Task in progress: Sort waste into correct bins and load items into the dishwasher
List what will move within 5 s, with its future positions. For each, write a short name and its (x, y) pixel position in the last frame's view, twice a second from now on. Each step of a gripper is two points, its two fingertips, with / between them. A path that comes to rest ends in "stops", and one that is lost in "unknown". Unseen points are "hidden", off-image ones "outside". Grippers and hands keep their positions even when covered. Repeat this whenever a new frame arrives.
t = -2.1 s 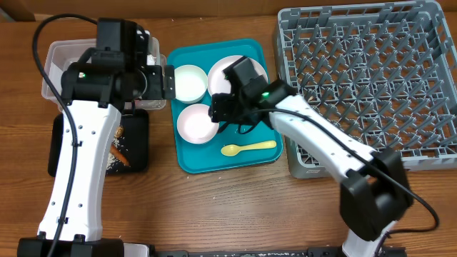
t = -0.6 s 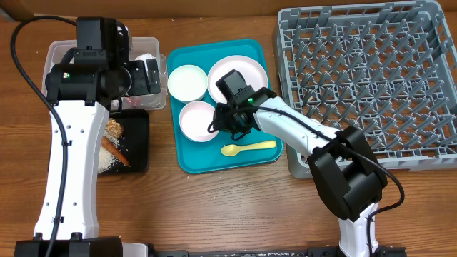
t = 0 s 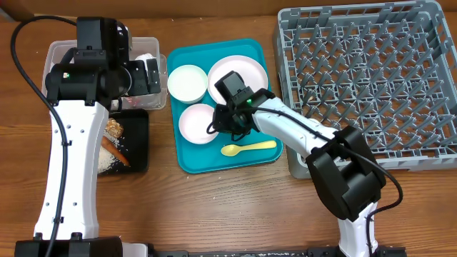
small pink bowl: (199, 124) (210, 124) (298, 10) (328, 9) (318, 17) (308, 26) (301, 34) (300, 43) stops
robot's right gripper: (219, 127)/(220, 127) (232, 127)/(232, 127) (332, 15)/(332, 15) (341, 1)/(341, 1) (332, 19)/(332, 19) (321, 29)/(322, 29) (293, 38)/(315, 25) (253, 52)/(279, 38) (216, 55)/(251, 54) (204, 80)/(226, 82) (202, 86)/(217, 88)

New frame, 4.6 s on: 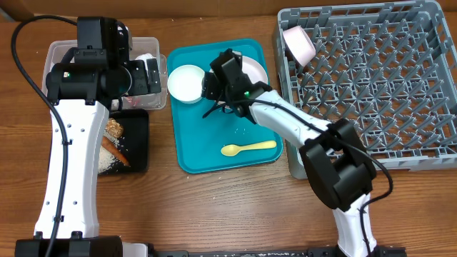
white bowl: (187, 84) (188, 86) (189, 88) (199, 80) (273, 36) (342, 32) (340, 61) (335, 68) (323, 80) (308, 95) (306, 99)
robot's right gripper: (204, 83)/(223, 85) (203, 87)/(216, 89) (207, 89)/(210, 90) (213, 91)/(214, 91) (333, 34)/(333, 34) (362, 44)/(362, 44) (346, 68)/(346, 68) (346, 75)/(346, 75) (337, 84)/(337, 84) (296, 101)/(320, 90) (254, 85)/(290, 82)

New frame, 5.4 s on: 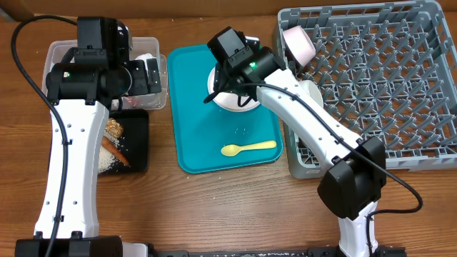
pink plate: (238, 83) (232, 85) (215, 99) hidden hidden hidden (359, 20) (355, 36) (349, 44) (343, 48) (342, 49)
robot's right gripper: (226, 82)/(253, 85) (231, 108)/(250, 113) (242, 112)/(245, 113) (244, 94)/(244, 94) (340, 38)/(340, 38) (392, 25)/(392, 25) (377, 43)/(377, 43) (379, 51)/(379, 51) (352, 56)/(378, 61) (252, 84)/(279, 85) (232, 142)/(251, 148)

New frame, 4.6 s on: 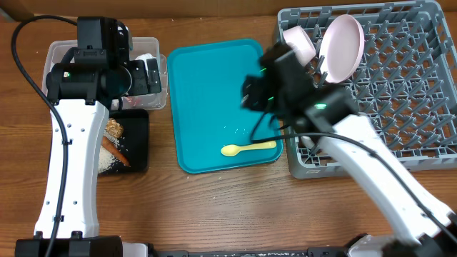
yellow spoon: (248, 148) (248, 148) (248, 148) (247, 146) (246, 143) (241, 133) (293, 113) (359, 105) (348, 127) (342, 133) (342, 133)
robot's right gripper: (242, 95)/(268, 98) (233, 143)/(251, 150) (235, 147)/(250, 154) (237, 145)/(251, 152) (242, 145)/(249, 148) (238, 144)/(238, 144) (271, 90)/(272, 90) (368, 99)/(369, 100) (345, 109)/(355, 123) (342, 91)/(375, 109) (410, 168)/outside

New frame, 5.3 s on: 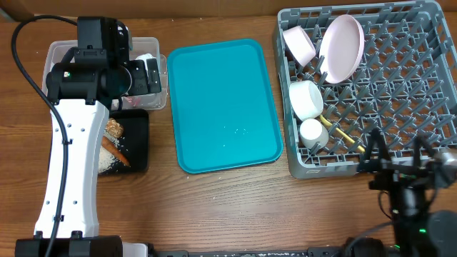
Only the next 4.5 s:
robot's left gripper: (115, 82)/(155, 77) (115, 82)/(155, 77) (115, 82)/(155, 77) (114, 82)/(155, 77) (123, 108)/(164, 111) (130, 147)/(169, 152) stops
robot's right gripper: (371, 133)/(415, 137) (342, 141)/(378, 142) (339, 143)/(374, 144) stops

